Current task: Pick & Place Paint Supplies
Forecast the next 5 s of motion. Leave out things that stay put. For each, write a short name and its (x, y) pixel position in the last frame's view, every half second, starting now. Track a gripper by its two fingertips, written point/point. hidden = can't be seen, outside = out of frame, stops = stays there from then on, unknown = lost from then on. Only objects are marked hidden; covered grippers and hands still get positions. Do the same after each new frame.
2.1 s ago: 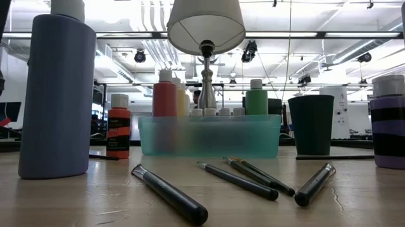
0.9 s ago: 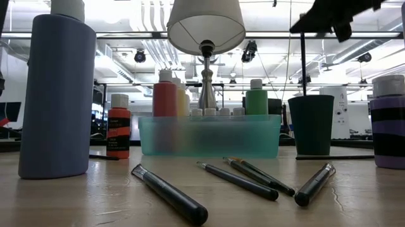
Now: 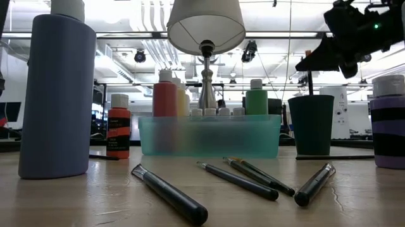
black paintbrush with orange bristles: (311, 93) (313, 101) (308, 105) (304, 117) stops
thin black paintbrush: (346, 158) (346, 158) (346, 158) (346, 158) (346, 158) (346, 158) (346, 158) (346, 158) (346, 158) (345, 158) (343, 149)
robot's left gripper: outside outside outside outside outside outside outside stops
robot's right gripper: (295, 68)/(295, 68) (297, 76)/(297, 76) (290, 55)/(293, 61) (322, 24)/(320, 33) (393, 42)/(386, 50) (401, 86)/(389, 93) outside/(387, 105) outside/(387, 132) outside/(394, 154) outside/(398, 161) (402, 160)/(402, 160)

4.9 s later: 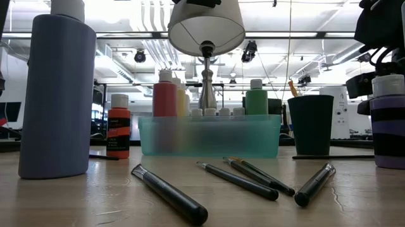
thin black paintbrush: (342, 158) (344, 113) (338, 38) (308, 21) hidden hidden hidden hidden hidden hidden hidden
robot's right gripper: (404, 162)/(402, 162) (394, 110)/(394, 110) (403, 28)/(403, 28) (352, 23)/(352, 23) outside outside outside outside outside outside outside

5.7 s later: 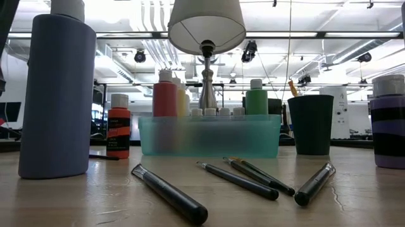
robot's right gripper: outside outside outside outside outside outside outside outside outside outside (289, 7)/(289, 7)

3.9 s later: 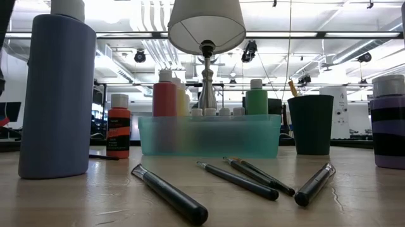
thin black paintbrush: hidden hidden hidden (301, 58) (306, 86) (311, 99) (307, 105) (301, 112) stops
robot's right gripper: outside outside outside (291, 33)/(291, 33) (294, 62)/(294, 62) (298, 75)/(298, 76) (297, 73)/(298, 77) (288, 23)/(292, 29) outside outside outside

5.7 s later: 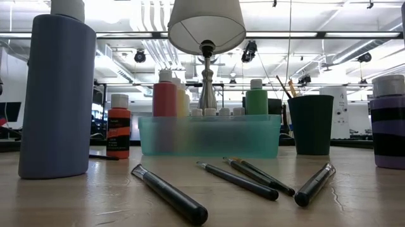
yellow paint bottle: hidden hidden hidden hidden hidden hidden (360, 31) (289, 22) (257, 49) (253, 86) (257, 111)
robot's right gripper: outside outside outside outside outside outside outside outside (262, 20)/(261, 25) (258, 53)/(257, 57) (261, 80)/(260, 82)

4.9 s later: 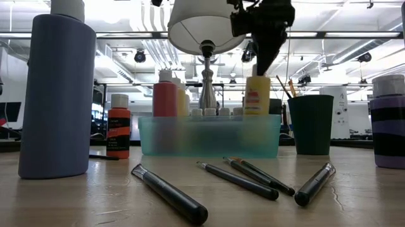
robot's right gripper: (259, 76)/(258, 78) (258, 84)/(257, 86) (257, 85)/(257, 88) (261, 42)/(262, 51) outside/(270, 3) outside outside outside outside outside outside

